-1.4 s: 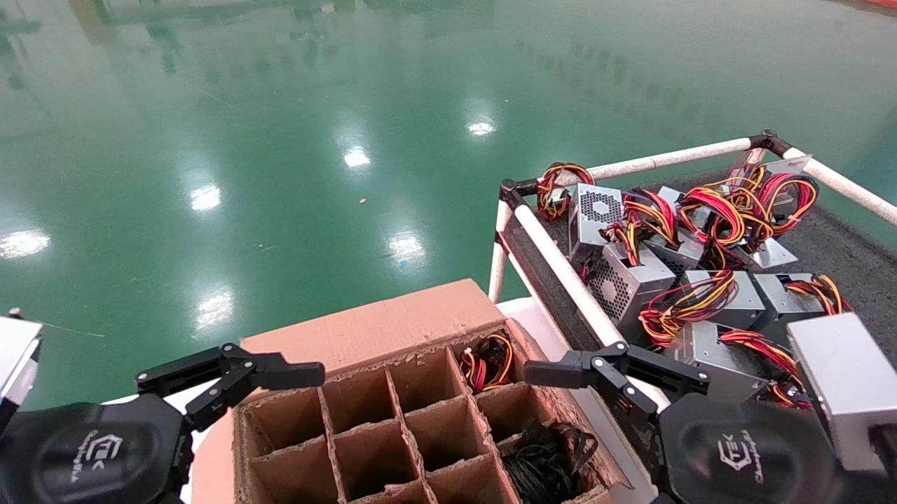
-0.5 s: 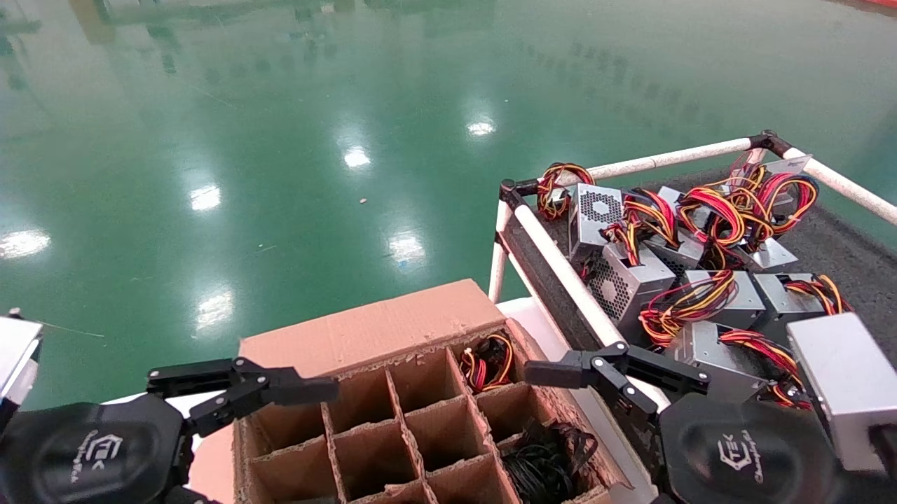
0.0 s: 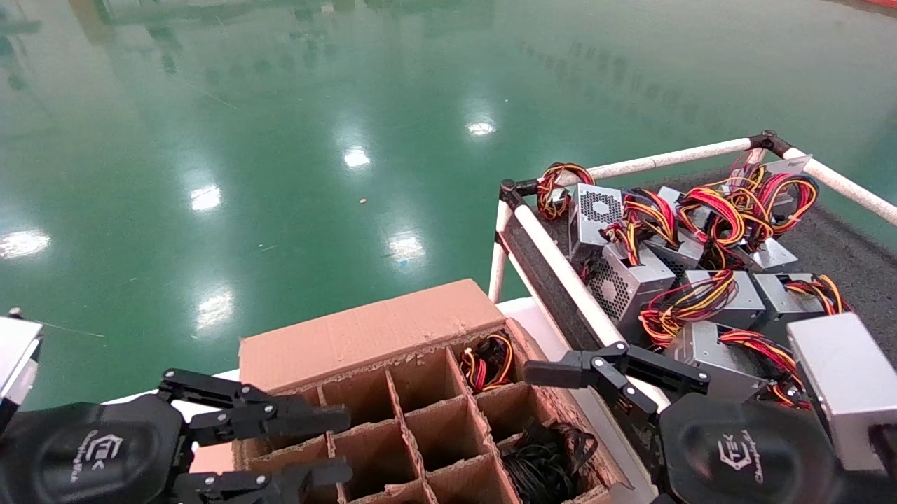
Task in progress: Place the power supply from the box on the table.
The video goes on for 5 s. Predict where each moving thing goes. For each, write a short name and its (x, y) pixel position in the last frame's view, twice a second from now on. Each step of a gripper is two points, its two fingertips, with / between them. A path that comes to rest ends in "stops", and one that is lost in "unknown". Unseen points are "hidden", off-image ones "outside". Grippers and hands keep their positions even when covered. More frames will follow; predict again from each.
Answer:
gray power supply with colored cables: (486, 375) (486, 375) (486, 375) (486, 375) (486, 375) (486, 375) (486, 375) (486, 375) (486, 375) (485, 373) (489, 328)
robot's left gripper: (270, 477)/(274, 420) (275, 454)/(277, 439) (276, 453)/(277, 440) (271, 473)/(275, 423) outside/(264, 399) outside/(256, 389) stops
robot's right gripper: outside/(525, 410) outside/(525, 410) outside/(536, 404) (543, 501)/(554, 413) (515, 459)/(535, 395) (488, 414)/(513, 364) (455, 403)/(483, 360) (446, 394)/(467, 364) (452, 378)/(462, 367) (459, 344)/(462, 342) (476, 238)/(478, 238)

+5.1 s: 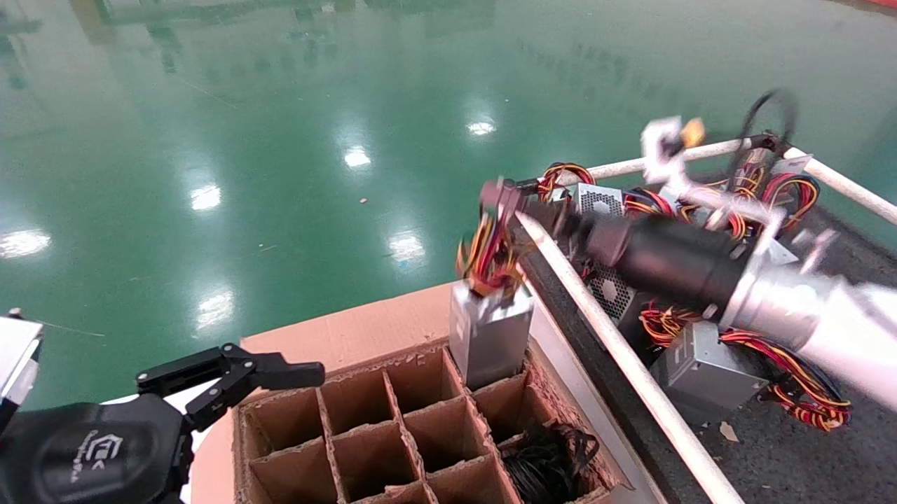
gray power supply with colored cables: (491, 316) (611, 240) (731, 163) (851, 87) hidden (872, 196) (877, 248) (856, 259) (840, 262) (821, 255) (810, 251)
robot's right gripper: (486, 203)/(488, 203) outside outside outside outside outside outside outside (883, 175)/(885, 176) (852, 162)/(855, 163) (829, 178)/(832, 179)

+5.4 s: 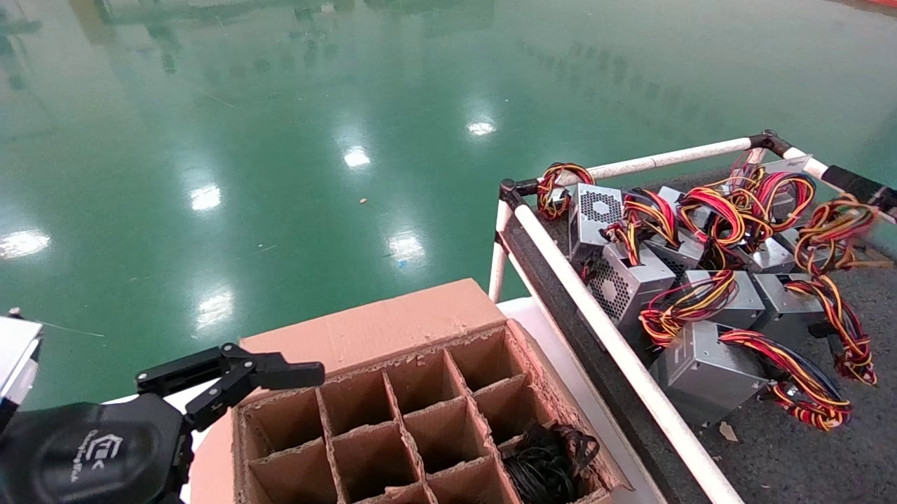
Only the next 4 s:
robot's right gripper: (824, 182)/(829, 184) (822, 179)/(840, 186) (845, 164)/(884, 178) (836, 119)/(881, 135) (781, 116)/(827, 118) (695, 161)/(735, 143) (603, 269)/(632, 219) (531, 487)/(539, 371) outside/(518, 434)

